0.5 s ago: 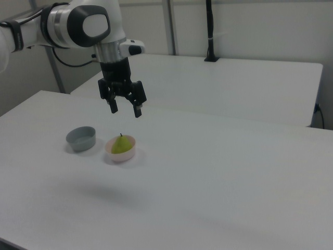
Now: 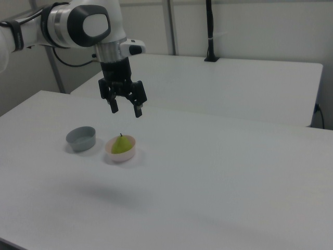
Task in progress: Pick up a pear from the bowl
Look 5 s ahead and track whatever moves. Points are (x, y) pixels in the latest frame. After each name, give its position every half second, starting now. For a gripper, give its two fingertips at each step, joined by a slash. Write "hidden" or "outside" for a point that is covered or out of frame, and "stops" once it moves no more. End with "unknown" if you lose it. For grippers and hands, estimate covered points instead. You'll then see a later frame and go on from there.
green pear: (121, 147) (121, 147) (121, 147) (121, 147) (121, 147) (120, 147) (124, 139) (128, 130) (132, 123) (138, 143) (143, 163)
gripper: (139, 116)/(117, 112) (133, 116)/(111, 112) (122, 117)/(100, 114) (126, 131)/(106, 129) (128, 145)/(109, 144) (129, 149)/(110, 148) (128, 146)/(113, 145) (129, 118)/(113, 117) (143, 126)/(125, 124) (149, 147)/(131, 144) (153, 167)/(136, 165)

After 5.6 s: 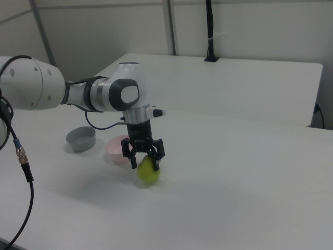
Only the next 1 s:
gripper: (156, 171)/(136, 169) (159, 160)/(137, 159) (153, 124)/(130, 123)

